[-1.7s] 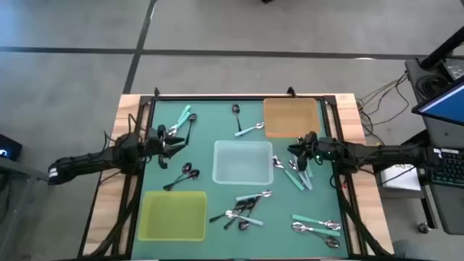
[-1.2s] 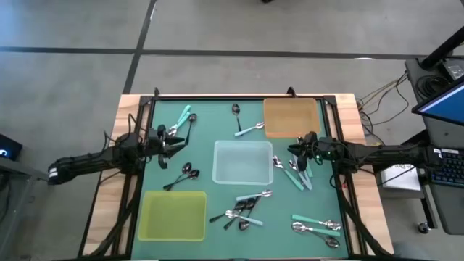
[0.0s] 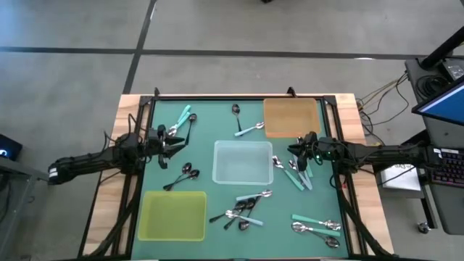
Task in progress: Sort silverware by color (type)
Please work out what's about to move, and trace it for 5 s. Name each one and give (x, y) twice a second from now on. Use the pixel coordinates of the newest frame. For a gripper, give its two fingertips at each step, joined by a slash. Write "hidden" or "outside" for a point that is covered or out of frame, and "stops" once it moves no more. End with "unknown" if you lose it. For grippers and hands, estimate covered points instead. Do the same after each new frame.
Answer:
green-handled spoon: (305, 157) (305, 157) (305, 157) (305, 157) (305, 157) (305, 157) (305, 157) (306, 157) (296, 152) (280, 151) (251, 165)
robot's right gripper: (287, 149)/(288, 147) (287, 149)/(288, 148) (287, 149)/(288, 147) (287, 149)/(288, 147) (296, 145)/(298, 144) (301, 151)/(303, 149) (301, 153)/(307, 152) (304, 153)/(308, 153) (303, 151)/(304, 151) (274, 148)/(274, 148) (242, 161)/(242, 161)

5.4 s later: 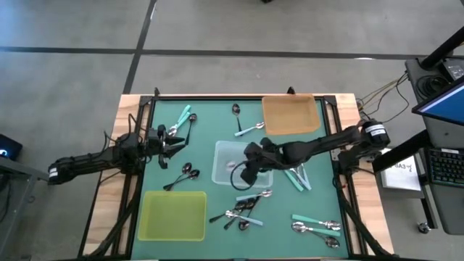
green-handled spoon: (288, 174) (288, 174) (285, 171) (278, 164) (270, 157) (251, 158) (244, 157) stops
robot's left gripper: (185, 140)/(185, 145) (185, 140)/(185, 145) (185, 140)/(185, 145) (185, 140)/(185, 145) (185, 140)/(185, 145) (185, 140)/(185, 145) (185, 140)/(185, 145) (185, 140)/(185, 144) (184, 135)/(184, 140) (186, 134)/(189, 137) (178, 158)/(181, 161)
robot's right gripper: (244, 162)/(246, 158) (283, 174)/(287, 170) (292, 177)/(296, 174) (291, 177)/(292, 175) (279, 162)/(280, 161) (250, 161)/(251, 159) (248, 162)/(251, 156) (248, 159)/(251, 152) (248, 158)/(251, 152) (251, 153)/(255, 147) (255, 147)/(259, 142)

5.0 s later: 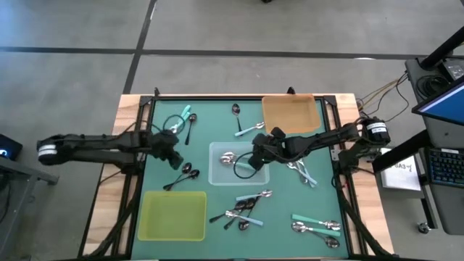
black spoon: (180, 176) (180, 176) (178, 173) (176, 168) (190, 173) (188, 190) (182, 209) (178, 221) stops
robot's left gripper: (178, 158)/(181, 161) (177, 173)/(180, 177) (175, 168)/(178, 172) (178, 166)/(178, 167) (195, 166)/(195, 166) (184, 206)/(184, 206) (178, 212)/(178, 216) (179, 205)/(179, 211) stops
robot's right gripper: (255, 147)/(259, 142) (256, 144)/(260, 139) (256, 144)/(260, 139) (256, 144)/(260, 139) (256, 144)/(260, 139) (256, 144)/(260, 139) (254, 169)/(257, 163) (256, 200)/(258, 194) (253, 220)/(255, 214) (255, 219)/(257, 213) (257, 216)/(257, 214)

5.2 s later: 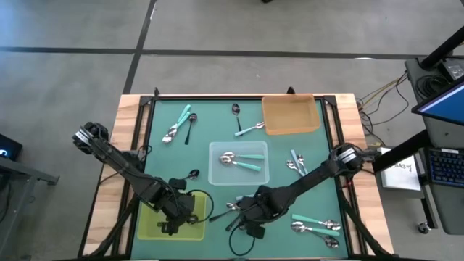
blue-handled spoon: (245, 210) (261, 148) (293, 111) (293, 116) (292, 121) stops
black spoon: (228, 212) (228, 212) (228, 212) (228, 212) (228, 212) (228, 212) (228, 212) (228, 212) (227, 212) (225, 212) (181, 215)
black spoon: (241, 215) (241, 215) (241, 215) (241, 215) (241, 215) (241, 215) (241, 215) (241, 215) (246, 217) (252, 220) (252, 220)
black spoon: (250, 213) (250, 213) (250, 213) (250, 213) (250, 213) (250, 213) (250, 213) (250, 213) (254, 215) (259, 218) (259, 218)
robot's left gripper: (184, 208)/(183, 215) (189, 205)/(188, 212) (190, 200)/(189, 207) (189, 196)/(188, 202) (197, 199)/(197, 206) (217, 207)/(217, 214) (226, 209)/(226, 216) (228, 210)/(228, 216) (227, 213)/(227, 213) (223, 213)/(223, 213) (178, 216)/(178, 216)
robot's right gripper: (255, 214)/(255, 213) (268, 158)/(269, 156) (299, 109)/(300, 108) (295, 113)/(301, 110) (274, 156)/(278, 150) (277, 181)/(280, 175) (277, 181)/(280, 175) (277, 183)/(281, 177) (278, 193)/(282, 187) (281, 199)/(284, 193) (295, 209)/(299, 203)

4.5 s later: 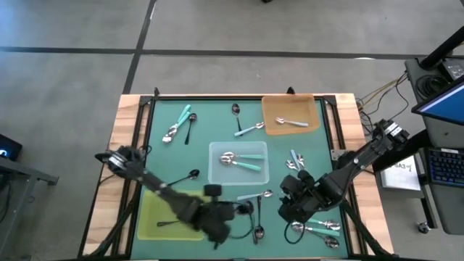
black spoon: (225, 212) (181, 215) (173, 207) stops
green-handled spoon: (316, 221) (316, 221) (316, 221) (316, 221) (315, 222) (313, 221) (274, 184) (250, 160) (244, 164) (238, 167) (232, 170)
robot's left gripper: (223, 213)/(223, 213) (178, 216)/(178, 216) (169, 205)/(170, 209) (170, 207)/(172, 214) (170, 207)/(172, 214) (169, 206)/(171, 212) (177, 199)/(180, 206) (182, 194)/(185, 200) (178, 167)/(182, 174) (164, 128)/(170, 132) (171, 107)/(176, 109)
robot's right gripper: (281, 199)/(284, 193) (295, 209)/(299, 203) (303, 211)/(307, 205) (307, 220)/(311, 215) (312, 220)/(317, 214) (311, 215)/(312, 214) (264, 181)/(264, 179) (246, 157)/(249, 152) (254, 169)/(256, 162) (255, 160)/(258, 154) (255, 155)/(258, 149)

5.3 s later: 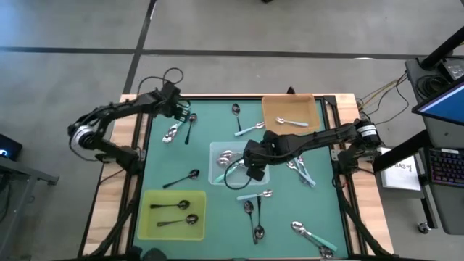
green-handled spoon: (179, 121) (179, 121) (181, 120) (190, 119) (218, 137) (232, 154) (238, 173) stops
black spoon: (190, 128) (190, 128) (191, 128) (191, 128) (191, 128) (191, 128) (191, 128) (191, 128) (191, 128) (195, 139) (198, 150)
robot's left gripper: (175, 111)/(180, 114) (177, 115)/(182, 117) (179, 115)/(180, 115) (185, 110)/(187, 111) (224, 137)/(225, 139) (232, 151)/(234, 155) (211, 134)/(214, 139) (188, 125)/(193, 128) (184, 131)/(189, 133) (187, 135)/(188, 135) (190, 134)/(190, 134)
robot's right gripper: (255, 158)/(258, 152) (257, 164)/(260, 158) (259, 176)/(261, 170) (260, 181)/(262, 175) (260, 181)/(262, 176) (261, 185)/(263, 179) stops

